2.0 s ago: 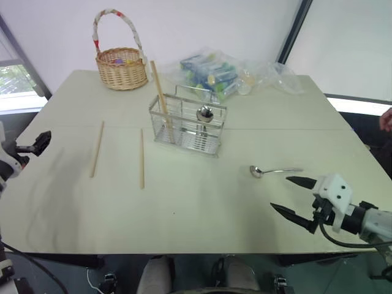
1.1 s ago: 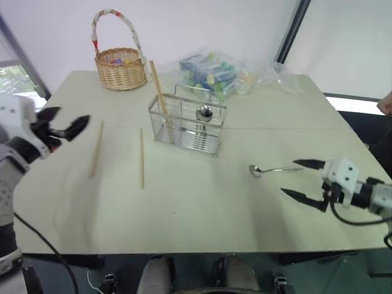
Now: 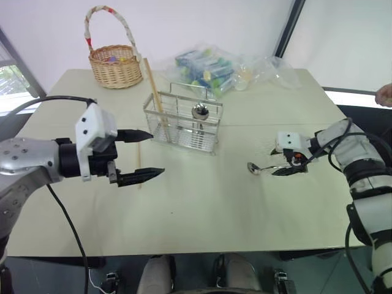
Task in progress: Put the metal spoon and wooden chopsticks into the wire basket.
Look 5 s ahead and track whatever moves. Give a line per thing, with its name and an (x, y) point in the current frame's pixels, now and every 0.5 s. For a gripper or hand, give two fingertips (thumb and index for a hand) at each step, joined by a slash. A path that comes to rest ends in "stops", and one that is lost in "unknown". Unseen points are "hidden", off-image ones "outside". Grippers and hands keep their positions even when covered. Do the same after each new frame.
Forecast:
metal spoon: (274, 170) (269, 166) (242, 151) (203, 55) (204, 90) (203, 121) stops
wooden chopstick: hidden (91, 151) (91, 151) (91, 151) (91, 151) (91, 151) (91, 151) (95, 148) (99, 146) (107, 80) (147, 52)
left gripper: (165, 170)/(154, 136) (164, 158)/(150, 125) (154, 139)/(138, 108) (155, 127)/(138, 97) (151, 120)/(132, 92) (139, 101)/(115, 81) (97, 109)/(89, 108) (107, 141)/(99, 134) (100, 142)/(98, 140) (106, 69)/(102, 68) (146, 26)/(138, 28)
right gripper: (271, 174)/(270, 154) (268, 167)/(269, 164) (242, 153)/(243, 151) (201, 64)/(203, 61) (199, 71)/(212, 65) (206, 68)/(229, 57) (229, 134)/(236, 100) (231, 165)/(239, 134) (231, 167)/(240, 137) (232, 165)/(242, 135) (234, 160)/(246, 133)
human hand: (376, 100)/(383, 105) (375, 114)/(385, 119) (373, 95)/(380, 99) outside outside outside (380, 77)/(388, 78) outside outside (378, 115)/(385, 120) (381, 123)/(387, 130)

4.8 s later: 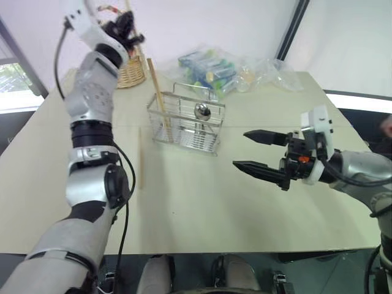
wooden chopstick: (137, 36) (162, 77) (165, 87) stops
wooden chopstick: (141, 159) (141, 159) (141, 159) (141, 159) (141, 159) (141, 159) (137, 156) (118, 140) (98, 99) (130, 32) (156, 75)
left gripper: (132, 12)/(128, 13) (167, 47)/(153, 50) (147, 30)/(123, 34) (138, 95)/(126, 92) (141, 126)/(133, 120) (145, 141)/(139, 135) (138, 140)/(136, 137) (118, 123)/(115, 121) (91, 81)/(88, 80) (113, 0)/(109, 0) (159, 18)/(138, 20)
right gripper: (232, 162)/(243, 134) (236, 157)/(249, 131) (234, 154)/(248, 128) (232, 155)/(245, 130) (230, 159)/(243, 133) (228, 162)/(242, 136) (228, 161)/(242, 134) (227, 159)/(240, 131) (228, 154)/(240, 127) (228, 155)/(242, 129) (231, 153)/(245, 128)
human hand: (382, 127)/(388, 135) (379, 116)/(386, 121) outside outside outside (384, 104)/(390, 106) outside outside (377, 116)/(386, 122) (388, 127)/(391, 132) (386, 125)/(391, 132)

